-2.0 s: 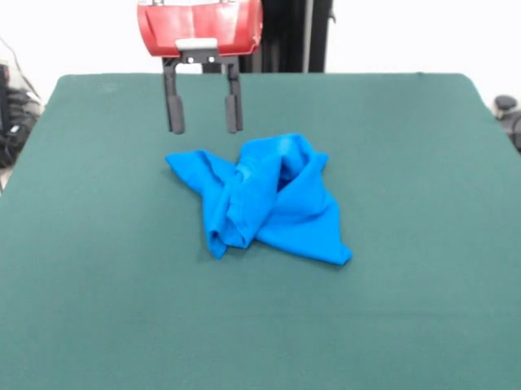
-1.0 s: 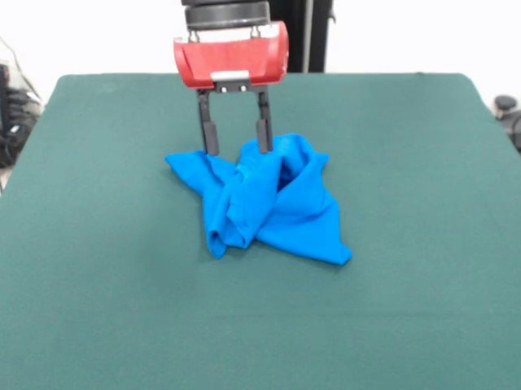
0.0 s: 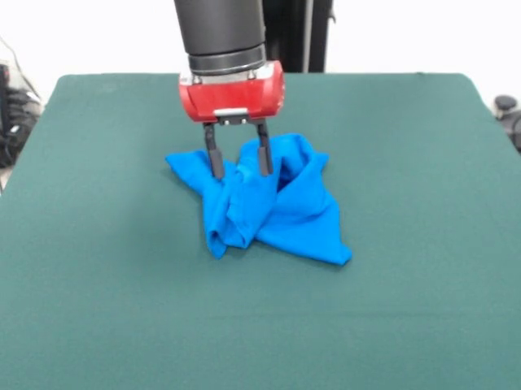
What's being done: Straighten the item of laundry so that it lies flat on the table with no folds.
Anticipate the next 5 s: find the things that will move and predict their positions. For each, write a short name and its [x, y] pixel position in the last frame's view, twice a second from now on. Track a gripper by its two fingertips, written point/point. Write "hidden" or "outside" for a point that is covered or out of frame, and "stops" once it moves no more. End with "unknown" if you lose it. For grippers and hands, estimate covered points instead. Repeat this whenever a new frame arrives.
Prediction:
gripper: [263, 172]/[229, 174] [212, 193]/[180, 192] [199, 216]/[168, 214] [212, 221]/[181, 220] [220, 222]/[188, 222] [230, 224]/[198, 224] [224, 220]/[191, 221] [219, 215]/[185, 216] [223, 216]/[188, 217] stops

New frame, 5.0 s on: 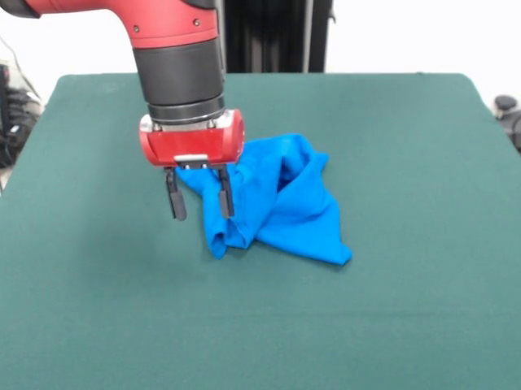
gripper: [224, 215]/[189, 216] [230, 216]/[196, 217] [243, 222]/[209, 224] [258, 228]/[226, 230] [262, 230]/[231, 233] [246, 233]/[244, 233] [245, 233]/[244, 233] [245, 233]/[244, 233] [240, 223]/[239, 223] [233, 207]/[233, 207] [235, 204]/[234, 204]

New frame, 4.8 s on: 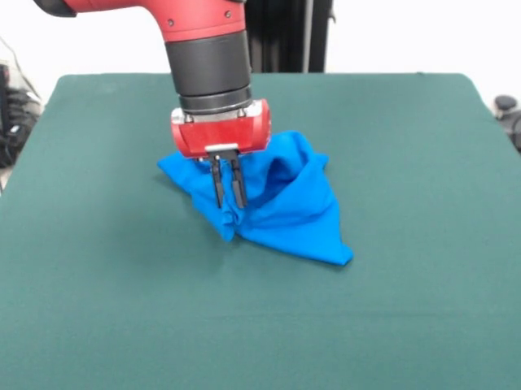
blue cloth: [264, 193] [263, 191] [263, 189] [263, 185] [262, 180] [260, 171] [259, 157] [259, 151] [259, 150] [259, 150] [263, 143]
gripper: [235, 205]/[235, 205] [232, 202]/[232, 202] [235, 183]/[235, 183] [240, 161]/[240, 161] [241, 145]/[240, 145] [239, 117]/[238, 118] [230, 85]/[229, 85] [232, 78]/[231, 78] [232, 78]/[232, 78] [233, 78]/[232, 78] [238, 65]/[238, 65]

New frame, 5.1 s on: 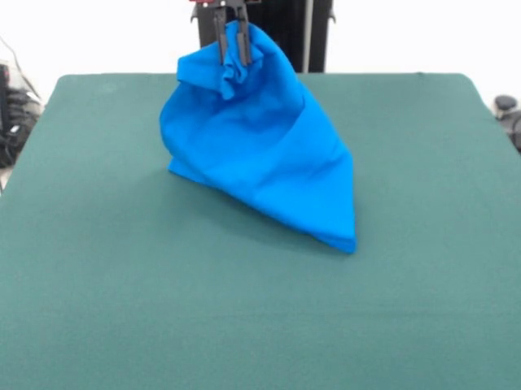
blue cloth: [264, 141] [269, 135] [276, 131] [282, 133] [287, 137] [287, 138] [284, 137] [284, 141] [284, 146] [282, 144] [279, 142]
gripper: [239, 62]/[239, 62] [250, 49]/[249, 49] [269, 48]/[269, 48] [285, 53]/[284, 53] [300, 69]/[299, 69] [296, 75]/[296, 75] [284, 75]/[284, 75] [282, 82]/[282, 82] [284, 97]/[284, 97] [275, 90]/[274, 90] [263, 77]/[262, 77]

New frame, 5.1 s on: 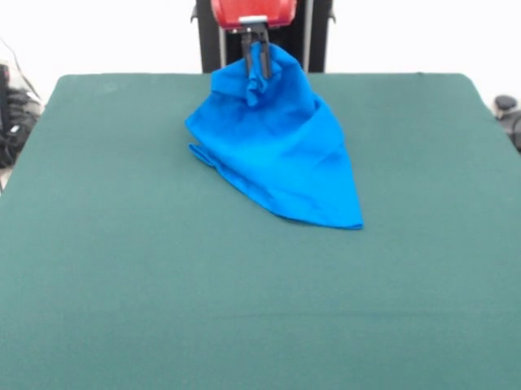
gripper: [261, 77]/[261, 77] [258, 86]/[257, 86] [270, 97]/[269, 97] [280, 104]/[280, 105] [280, 105]/[279, 105] [270, 101]/[270, 101] [257, 91]/[257, 91] [257, 90]/[257, 90] [258, 87]/[255, 88] [268, 85]/[244, 87] [269, 85]/[245, 87]

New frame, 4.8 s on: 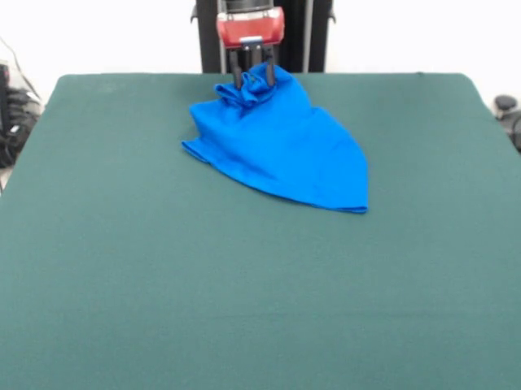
gripper: [269, 85]/[245, 87] [268, 84]/[244, 86] [261, 66]/[236, 67] [234, 26]/[210, 25] [238, 12]/[211, 10] [265, 23]/[236, 21] [264, 32]/[231, 29] [243, 42]/[208, 39] [241, 66]/[205, 62] [243, 90]/[209, 86] [250, 113]/[219, 110]

